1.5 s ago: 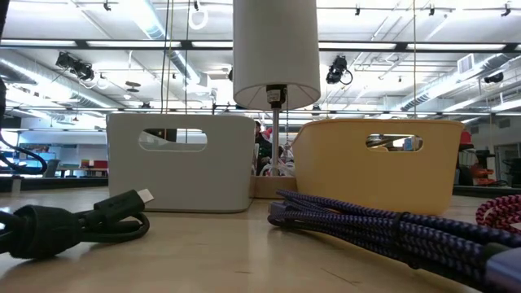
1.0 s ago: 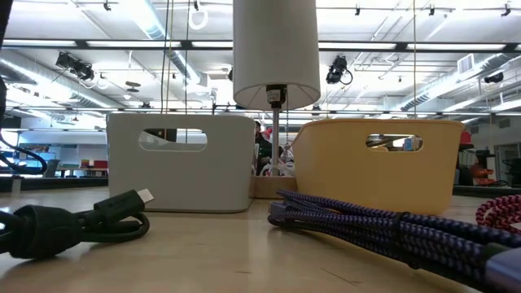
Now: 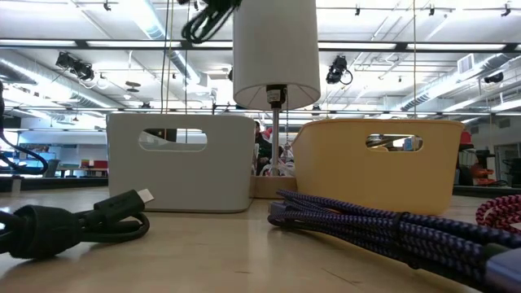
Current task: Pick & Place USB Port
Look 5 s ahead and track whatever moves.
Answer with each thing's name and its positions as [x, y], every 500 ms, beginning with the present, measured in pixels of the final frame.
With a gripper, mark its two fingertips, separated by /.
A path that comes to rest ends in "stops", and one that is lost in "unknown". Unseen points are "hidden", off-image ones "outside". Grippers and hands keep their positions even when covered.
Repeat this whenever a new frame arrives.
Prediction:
green cable bundle: [213, 13] [202, 61] [192, 109] [182, 140] [186, 155] stops
white plastic basket: [181, 163] [177, 163] [174, 163] [164, 163] stops
robot's left gripper: [225, 8]/[225, 7] [203, 84]/[203, 83] [191, 125]/[192, 124] [181, 141]/[184, 139] [195, 129]/[197, 125] [180, 78]/[183, 78] [179, 138]/[182, 138] [177, 166]/[183, 166] [189, 180]/[200, 179] [187, 188]/[190, 188] [185, 158]/[186, 157]

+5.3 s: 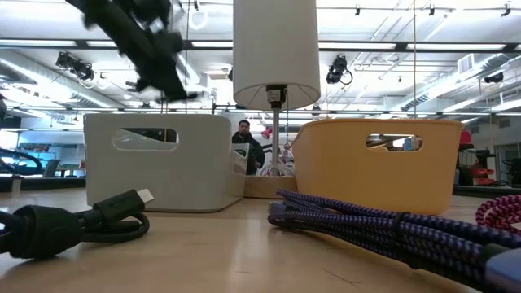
black USB cable: [177, 98] [150, 19] hidden hidden hidden hidden hidden [339, 23] [354, 53] [365, 79] hidden
robot's left gripper: [186, 99]/[187, 98] outside outside outside outside outside outside outside outside outside outside
robot's right gripper: outside outside outside outside outside outside outside outside [354, 30]/[354, 31] [361, 60]/[360, 65] [355, 54]/[355, 75]

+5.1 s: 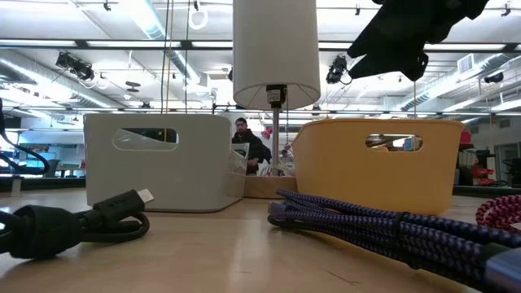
robot's left gripper: outside [199, 58]/[204, 63] [179, 81]/[185, 88] [192, 94]/[198, 95] [214, 137]/[221, 137] [241, 166]/[246, 166] [255, 174]/[260, 174] [248, 181]/[253, 182] [248, 182]/[253, 183] [250, 184]/[250, 184] [232, 144]/[232, 144]
robot's right gripper: [350, 57]/[352, 75] [351, 57]/[351, 72] [352, 50]/[351, 66] [346, 43]/[346, 60] [339, 37]/[338, 53] stops

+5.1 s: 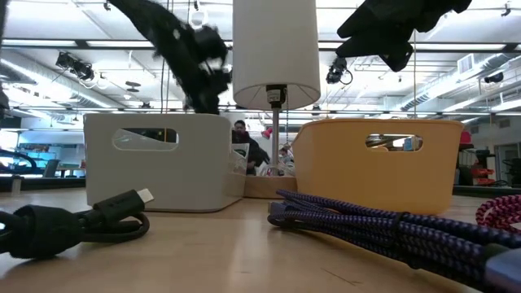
black strapped cable: hidden [166, 3] [180, 3] [204, 1] hidden [273, 2] [267, 0] [292, 24] [325, 54] [357, 85] hidden
robot's left gripper: [222, 130]/[222, 130] [180, 29]/[180, 29] outside outside outside outside outside outside outside stops
robot's right gripper: [341, 38]/[340, 54] [341, 38]/[339, 55] [340, 36]/[339, 53] [333, 20]/[331, 38] outside outside outside outside outside [359, 65]/[359, 66] [358, 66]/[359, 80]

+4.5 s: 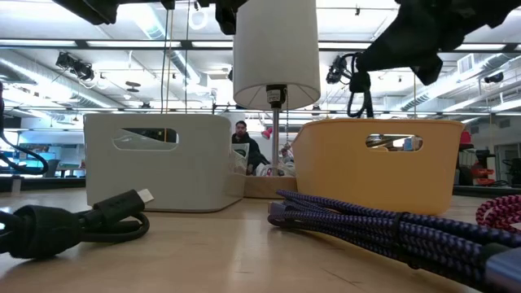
pink braided cable: [505, 216] [505, 216] [505, 216] [505, 216] [505, 216] [505, 216] [505, 216] [507, 216] [508, 200] [470, 92] [436, 11]
yellow plastic basket: [378, 166] [378, 166] [378, 166] [378, 166] [378, 166] [378, 166] [378, 166] [378, 166] [378, 166] [362, 164] [338, 162]
robot's right gripper: [359, 65]/[359, 66] [358, 66]/[359, 80] outside/[494, 33] outside outside outside outside outside outside outside [492, 28]/[492, 28]

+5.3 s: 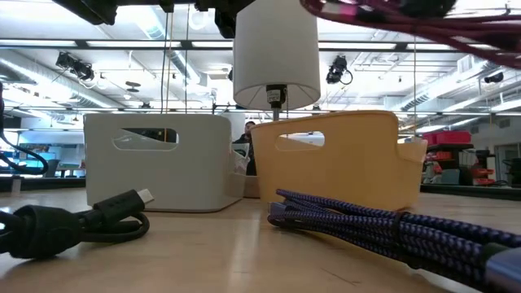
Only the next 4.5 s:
pink braided cable: [431, 23] hidden hidden hidden hidden hidden [222, 36] [187, 104] [183, 109] [186, 110]
robot's left gripper: outside outside outside outside outside outside [236, 38]/[236, 35] [202, 116]/[203, 113] [198, 121]/[200, 115] [198, 114]/[201, 106]
robot's right gripper: [412, 22]/[412, 22] outside outside outside outside outside outside outside outside outside

